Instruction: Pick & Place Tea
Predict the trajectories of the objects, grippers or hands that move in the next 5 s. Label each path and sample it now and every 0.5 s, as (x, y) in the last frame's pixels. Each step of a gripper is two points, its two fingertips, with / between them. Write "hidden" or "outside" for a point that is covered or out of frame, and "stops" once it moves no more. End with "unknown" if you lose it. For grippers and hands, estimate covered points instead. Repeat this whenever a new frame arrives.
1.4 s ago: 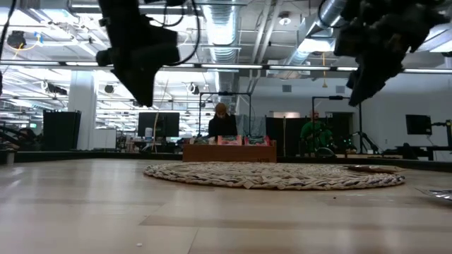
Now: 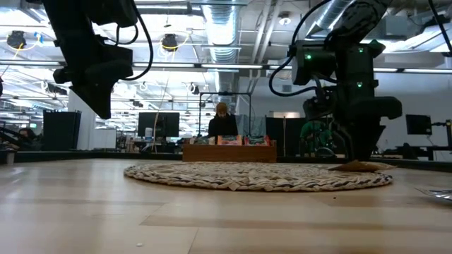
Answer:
tan tea packet: (362, 167) (331, 134) (301, 102) (262, 80) (231, 69) (220, 63) (215, 59) (210, 56) (206, 53) stops
robot's left gripper: (105, 117)/(107, 118) (107, 117)/(109, 117) (130, 113)/(132, 112) (184, 64)/(186, 61) (194, 45)/(196, 42) (192, 47)/(198, 40) (195, 45)/(202, 31) (199, 40)/(205, 26) (203, 49)/(210, 37) (208, 42)/(212, 34) (210, 39)/(210, 39)
robot's right gripper: (360, 173)/(357, 172) (361, 157)/(361, 157) (330, 105)/(330, 105) (270, 70)/(270, 70) (237, 61)/(237, 61) (230, 55)/(230, 55) (223, 48)/(223, 48) (220, 45)/(220, 45) stops

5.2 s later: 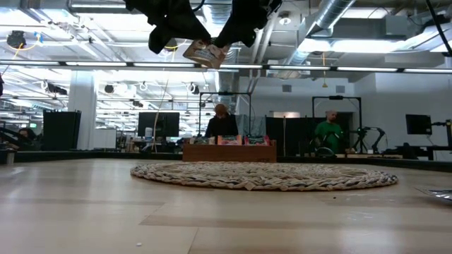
tan tea packet: (207, 52) (204, 69) (202, 86) (201, 107) (200, 119) (204, 121) (216, 123) (205, 126) (203, 130) (205, 133) (203, 140)
robot's left gripper: (210, 39)/(210, 39) (205, 46)/(205, 46) (201, 72)/(201, 72) (204, 94)/(204, 94) (194, 108)/(194, 108) (206, 113)/(206, 113) (215, 114)/(215, 114) (202, 118)/(202, 118) (201, 120)/(201, 120) (202, 121)/(202, 121) (202, 129)/(202, 129)
robot's right gripper: (218, 43)/(218, 43) (239, 60)/(238, 66) (276, 74)/(272, 78) (306, 45)/(305, 53) (330, 33)/(330, 44) (327, 36)/(327, 47) (349, 35)/(349, 47) (383, 27)/(381, 42) (382, 26)/(379, 41) (362, 50)/(361, 63) (362, 46)/(360, 59)

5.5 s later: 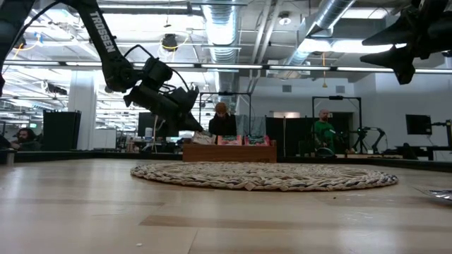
robot's left gripper: (202, 128)/(202, 128) (201, 129)/(201, 129) (202, 128)/(202, 128) (201, 129)/(204, 127) (205, 86)/(206, 81) (217, 38)/(217, 28) (197, 64)/(200, 55) (160, 81)/(162, 71) (148, 82)/(148, 74) (146, 86)/(146, 78) (146, 86)/(146, 78)
robot's right gripper: (362, 46)/(360, 59) (362, 45)/(360, 58) (362, 45)/(360, 58) (361, 43)/(359, 57) (362, 44)/(359, 57) (361, 43)/(360, 58) (362, 48)/(361, 63) (382, 41)/(377, 53) (432, 71)/(425, 78) (451, 132)/(442, 135) outside/(444, 142)

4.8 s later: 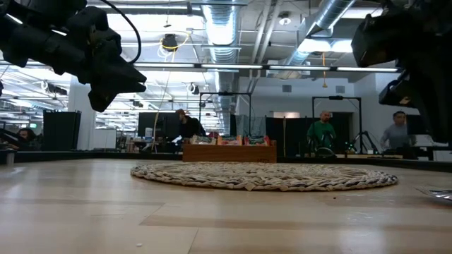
tan tea packet: (444, 195) (444, 195) (444, 196) (444, 197) (439, 194) (390, 160) (312, 103) (234, 47) (195, 35) (182, 35) (181, 34)
robot's left gripper: (146, 86)/(146, 78) (146, 86)/(146, 78) (145, 88)/(145, 81) (141, 98)/(141, 91) (141, 98)/(141, 92) (141, 98)/(141, 92) (143, 95)/(143, 87) (156, 34)/(153, 23) (176, 13)/(174, 2) (177, 20)/(177, 10) (178, 31)/(178, 16)
robot's right gripper: outside/(443, 142) outside/(451, 145) outside outside outside outside (362, 60)/(362, 60) (248, 51)/(248, 51) (203, 38)/(203, 38) (197, 32)/(197, 32) (198, 32)/(198, 32)

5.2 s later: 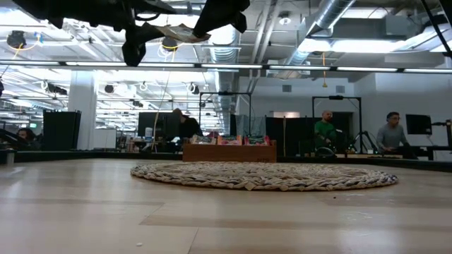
tan tea packet: (182, 33) (178, 30) (180, 32) (181, 35) (181, 37) (181, 40) (192, 52) (202, 63) (213, 74) (208, 91) (205, 104)
robot's left gripper: (178, 29)/(177, 12) (179, 32)/(179, 15) (187, 33)/(188, 16) (190, 36)/(191, 20) (191, 30)/(191, 28) (191, 32)/(191, 32) (190, 44)/(190, 44) (198, 41)/(198, 41) (213, 62)/(213, 62) (209, 81)/(209, 81) (202, 97)/(202, 97)
robot's right gripper: (198, 32)/(198, 32) (193, 29)/(193, 29) (194, 29)/(194, 29) (199, 34)/(199, 34) (199, 34)/(199, 34) (199, 32)/(199, 33) (252, 38)/(253, 44) (283, 24)/(282, 28) (321, 36)/(321, 41) (352, 24)/(350, 31) (363, 37)/(361, 45)

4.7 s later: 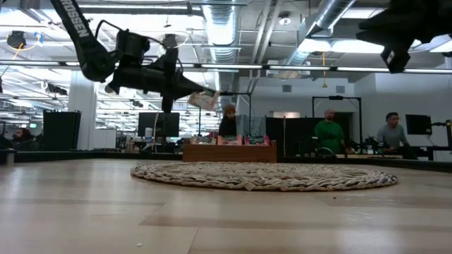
tan tea packet: (204, 99) (205, 107) (205, 117) (205, 126) (203, 136) (203, 139) (203, 139) (204, 137) (205, 136) (204, 140) (204, 140)
robot's left gripper: (202, 87)/(202, 87) (203, 97)/(203, 97) (198, 105)/(198, 105) (205, 111)/(205, 111) (201, 124)/(201, 124) (200, 128)/(200, 128) (200, 127)/(200, 127) (205, 121)/(205, 121) (205, 122)/(205, 122) (204, 124)/(206, 121) (209, 119)/(211, 115)
robot's right gripper: (359, 28)/(356, 35) (362, 39)/(360, 46) (352, 54)/(349, 61) stops

